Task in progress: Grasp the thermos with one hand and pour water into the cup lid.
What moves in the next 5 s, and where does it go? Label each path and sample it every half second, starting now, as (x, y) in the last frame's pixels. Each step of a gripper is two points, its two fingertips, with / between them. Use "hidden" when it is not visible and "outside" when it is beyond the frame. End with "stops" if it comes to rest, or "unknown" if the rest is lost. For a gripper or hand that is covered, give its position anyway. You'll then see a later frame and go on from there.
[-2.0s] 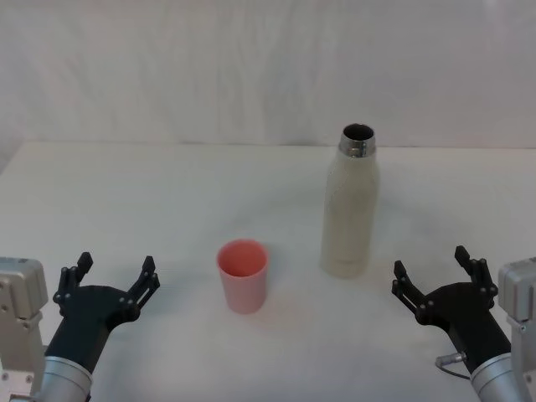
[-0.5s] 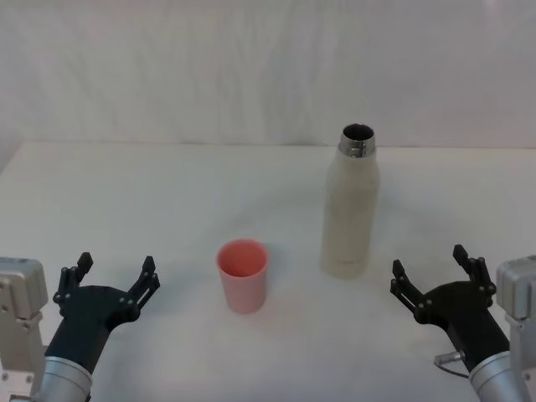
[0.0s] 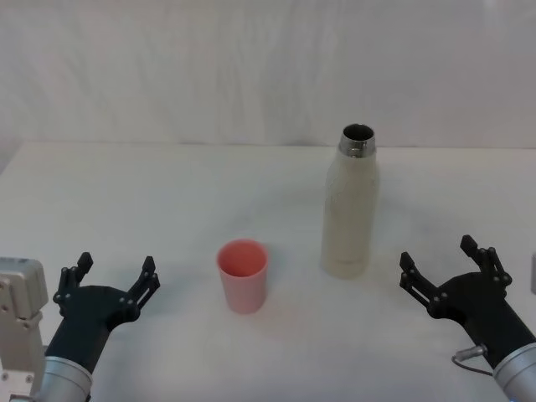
robot's right gripper: (407, 248)/(465, 234) (403, 262)/(454, 242) (387, 266)/(433, 247) (368, 251)/(415, 232) (360, 235)/(406, 217) (351, 223)/(397, 205) (344, 218)/(389, 201) (339, 210)/(384, 194) (333, 206)/(378, 189) (329, 198)/(373, 181) (329, 196)/(373, 179)

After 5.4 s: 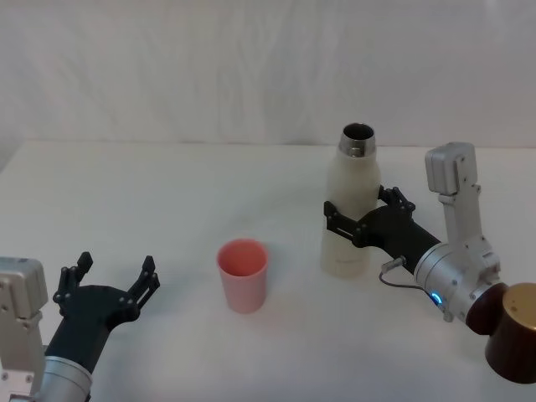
cream thermos with steel neck: (352, 204) (353, 202) (353, 200) (352, 199) (352, 199) (355, 199) (362, 194) (364, 208) (360, 220) (347, 222) (339, 218)
robot's right gripper: (329, 197)/(374, 180) (330, 192)/(375, 176) (330, 189)/(374, 174) (327, 188)/(371, 172) (328, 188)/(370, 173) (330, 188)/(372, 173) (337, 183)/(381, 165) (339, 205)/(383, 175) (333, 219)/(374, 183) (321, 229)/(354, 186) (314, 228)/(340, 183)

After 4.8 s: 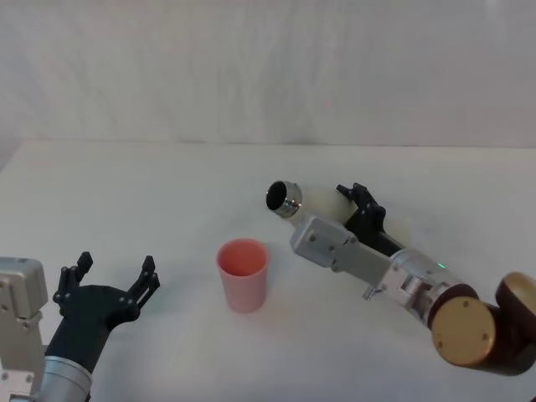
cream thermos with steel neck: (341, 219) (335, 217) (332, 219) (331, 218) (331, 217) (330, 217) (329, 218) (331, 219) (331, 218) (332, 217) (331, 213)
robot's right gripper: (315, 229)/(343, 184) (313, 229)/(336, 183) (310, 230)/(329, 183) (309, 229)/(324, 182) (310, 229)/(323, 182) stops

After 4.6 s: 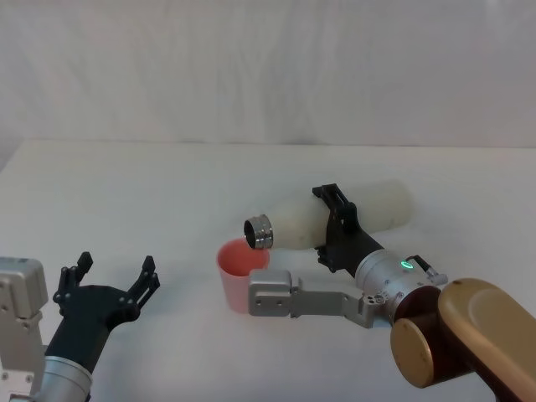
cream thermos with steel neck: (332, 216) (331, 213) (331, 212) (331, 212) (332, 210) (331, 209) (331, 208) (332, 208) (335, 206) (348, 198) (368, 188)
robot's right gripper: (316, 232)/(321, 184) (316, 229)/(319, 182) (316, 228)/(319, 181) (316, 228)/(319, 181) (317, 227)/(319, 180) (317, 226)/(318, 179) (317, 225)/(318, 178) (317, 225)/(318, 178) (318, 223)/(323, 176) (324, 209)/(346, 160) (343, 191)/(383, 147)

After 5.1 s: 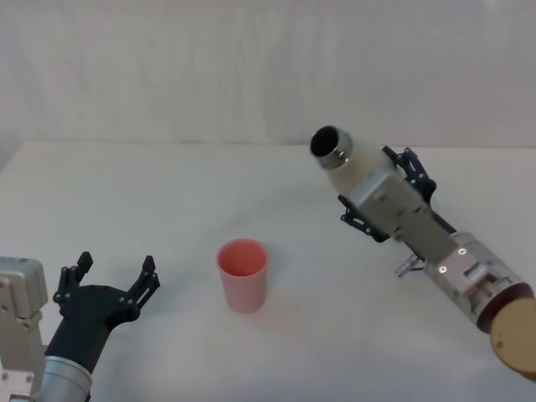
cream thermos with steel neck: (373, 186) (375, 180) (364, 185) (349, 188) (336, 193) (332, 202) (328, 208) (325, 213) (323, 217) (322, 219) (320, 221)
robot's right gripper: (346, 188)/(389, 146) (347, 179)/(396, 150) (338, 179)/(385, 159) (321, 176)/(365, 161) (310, 186)/(352, 167) (308, 194)/(350, 174) (302, 198)/(344, 178) (299, 203)/(341, 183) (298, 208)/(339, 188) (297, 211)/(338, 190) (295, 214)/(336, 191)

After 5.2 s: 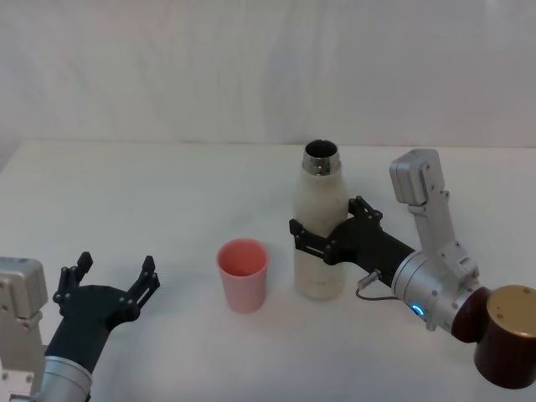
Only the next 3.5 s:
robot's right gripper: (295, 214)/(336, 192) (294, 214)/(336, 191) (294, 214)/(337, 190) (294, 214)/(337, 191) (305, 218)/(349, 194) (324, 226)/(369, 203) (334, 261)/(381, 236) (333, 286)/(381, 261)

